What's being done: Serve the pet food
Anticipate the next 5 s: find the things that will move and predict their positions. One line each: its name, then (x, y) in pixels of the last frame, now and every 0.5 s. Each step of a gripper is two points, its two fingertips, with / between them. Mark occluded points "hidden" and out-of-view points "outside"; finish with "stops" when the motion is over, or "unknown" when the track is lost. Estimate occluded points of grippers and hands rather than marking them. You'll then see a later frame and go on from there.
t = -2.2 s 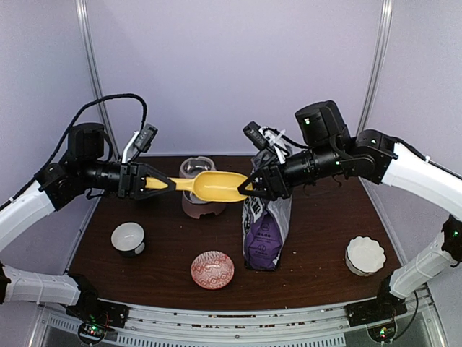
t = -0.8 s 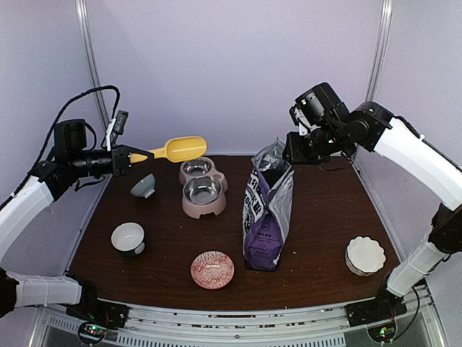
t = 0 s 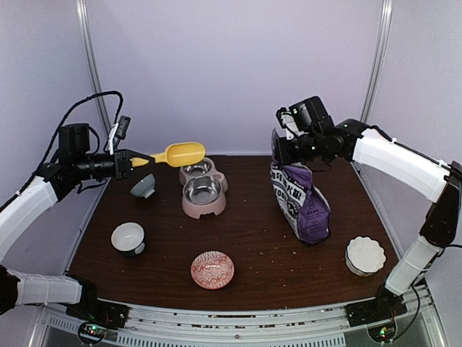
yellow plastic scoop: (174, 155) (188, 176) (190, 199) (205, 216) (223, 226) (239, 224) (253, 221) (252, 223) (250, 213) (256, 213) hidden
purple pet food bag: (299, 195) (283, 214) (274, 221) (281, 221) (285, 220) (288, 218) (291, 217) (292, 219) stops
robot's left gripper: (151, 160)/(153, 161) (167, 174)/(169, 175) (165, 201)/(167, 202) (180, 215)/(182, 217) (201, 223)/(203, 225) (222, 220)/(225, 223) (239, 219)/(243, 223) (236, 229)/(241, 235) (244, 215)/(249, 219) (252, 213)/(258, 217) (256, 212)/(261, 216)
robot's right gripper: (277, 154)/(277, 154) (242, 202)/(242, 202) (237, 237)/(237, 236) (254, 220)/(254, 219) (255, 217)/(255, 217) (257, 210)/(257, 209) (263, 203)/(263, 203) (262, 204)/(263, 204) (257, 202)/(257, 202) (254, 206)/(255, 206) (255, 206)/(255, 206)

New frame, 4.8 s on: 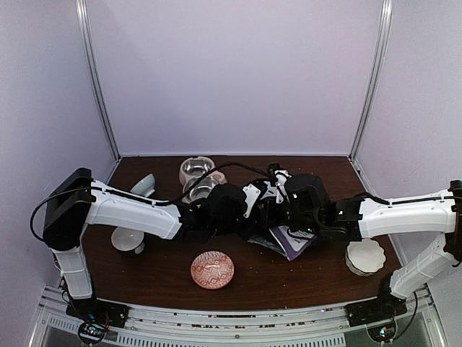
yellow plastic scoop: hidden hidden (270, 225) (270, 224) (262, 210) (258, 210) (252, 214) (247, 209) (245, 201) (235, 190) (217, 181)
purple pet food bag: (293, 220) (295, 220) (297, 219) (300, 218) (304, 216) (307, 215) (309, 214) (310, 213) stops
robot's left gripper: (255, 212)/(260, 216) (260, 215)/(264, 218) (266, 223)/(270, 225) (253, 219)/(257, 218) (243, 209)/(245, 207) (234, 207)/(235, 205) (227, 212)/(228, 210) (222, 210)/(223, 207) (220, 203)/(219, 199) (219, 196)/(218, 192) (193, 183)/(192, 178)
robot's right gripper: (254, 206)/(255, 206) (257, 206)/(258, 206) (265, 204)/(266, 204) (276, 201)/(277, 201) (281, 197)/(281, 197) (284, 195)/(285, 195) (289, 193)/(289, 193) (289, 192)/(290, 192) stops

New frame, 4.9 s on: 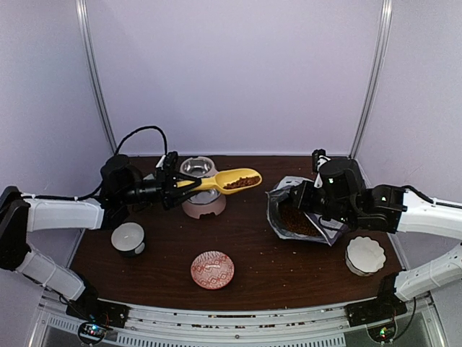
yellow plastic scoop: (225, 181) (193, 179) (181, 191) (180, 190) (177, 189) (178, 183) (175, 180) (177, 173) (193, 186) (215, 213) (237, 223)
purple pet food bag: (312, 212) (312, 212) (312, 212) (312, 212) (312, 212) (311, 212) (310, 212) (307, 213) (302, 214) (299, 216) (298, 219)
robot's left gripper: (201, 186)/(200, 182) (172, 184)/(173, 180) (164, 193)/(166, 190) (163, 191)/(166, 188) (161, 189)/(164, 187) (163, 182)/(167, 181) (164, 184)/(169, 184) (159, 172)/(164, 173) (171, 185)/(173, 188) (189, 212)/(191, 216) (219, 223)/(222, 228)
robot's right gripper: (292, 190)/(293, 191) (293, 190)/(293, 191) (293, 190)/(293, 191) (293, 190)/(293, 191) (292, 191)/(293, 191) (291, 191)/(291, 191) (290, 191)/(290, 191) (287, 192)/(287, 192) (273, 193)/(274, 193) (269, 196)/(270, 196) (263, 202)/(264, 202)

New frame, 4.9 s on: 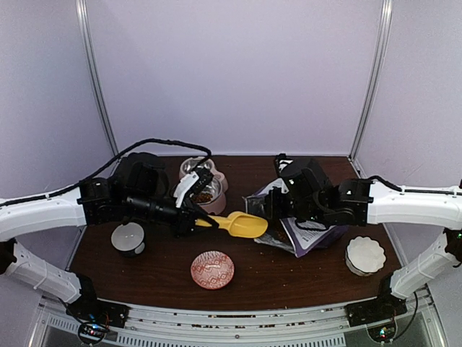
yellow plastic scoop: (237, 224) (242, 219) (252, 219) (261, 217) (271, 213) (276, 212) (275, 214) (277, 213) (278, 215) (276, 226) (273, 230)
robot's left gripper: (214, 222)/(217, 226) (231, 222)/(236, 227) (246, 220)/(251, 225) (253, 216)/(259, 221) (257, 215)/(262, 219) (268, 212)/(273, 217) (276, 223)/(279, 228) (268, 212)/(272, 217) (272, 220)/(276, 226) (272, 231)/(275, 236) (260, 229)/(263, 232)
robot's right gripper: (265, 200)/(266, 200) (256, 206)/(257, 206) (255, 205)/(255, 205) (261, 200)/(261, 200) (272, 194)/(273, 194) (275, 193)/(276, 193) (279, 193)/(280, 193) (279, 194)/(279, 194) (282, 196)/(282, 196) stops

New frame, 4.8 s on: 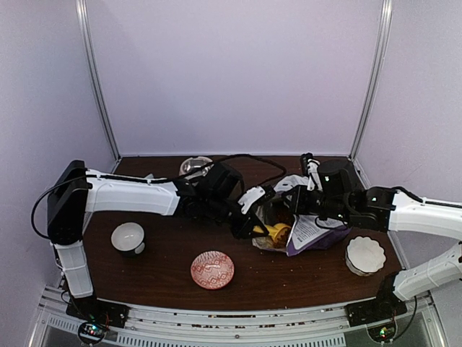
yellow plastic scoop: (274, 233) (269, 225) (264, 217) (259, 211) (251, 202) (244, 199) (208, 183) (184, 177) (179, 176) stops
robot's left gripper: (264, 231)/(267, 235) (251, 227)/(255, 227) (243, 215)/(245, 213) (237, 210)/(239, 208) (225, 206)/(226, 203) (220, 204)/(220, 201) (185, 184)/(185, 181) (161, 177)/(163, 174) (163, 177)/(166, 175) (160, 175)/(164, 174) (167, 175)/(172, 177)

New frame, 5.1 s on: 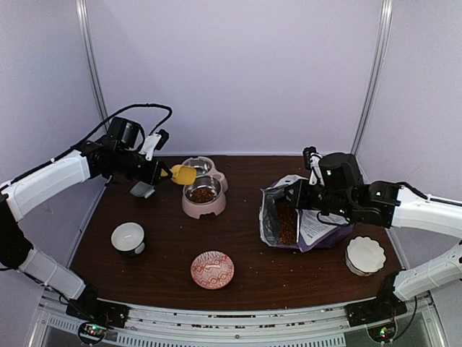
yellow plastic scoop: (180, 174) (184, 183) (188, 193) (195, 206) (208, 224) (220, 229) (223, 228) (222, 227) hidden hidden hidden
purple pet food bag: (305, 215) (293, 217) (280, 219) (271, 220) (268, 220) (265, 220) (262, 223) (262, 223) (261, 221) (261, 218) (265, 215)
robot's left gripper: (166, 174)/(171, 176) (182, 200)/(185, 202) (187, 218)/(190, 218) (173, 202)/(177, 202) (191, 227)/(195, 226) (205, 228)/(209, 227) (207, 227)/(211, 226) (204, 226)/(208, 225) (211, 223)/(215, 222) (233, 218)/(237, 218) (237, 201)/(240, 200)
robot's right gripper: (285, 190)/(286, 190) (256, 195)/(256, 195) (233, 196)/(233, 196) (232, 196)/(232, 195) (227, 196)/(228, 196) (226, 197)/(226, 197) (231, 178)/(256, 177) (296, 194)/(319, 199) (293, 211)/(307, 215) (293, 213)/(304, 217) (298, 212)/(313, 216)

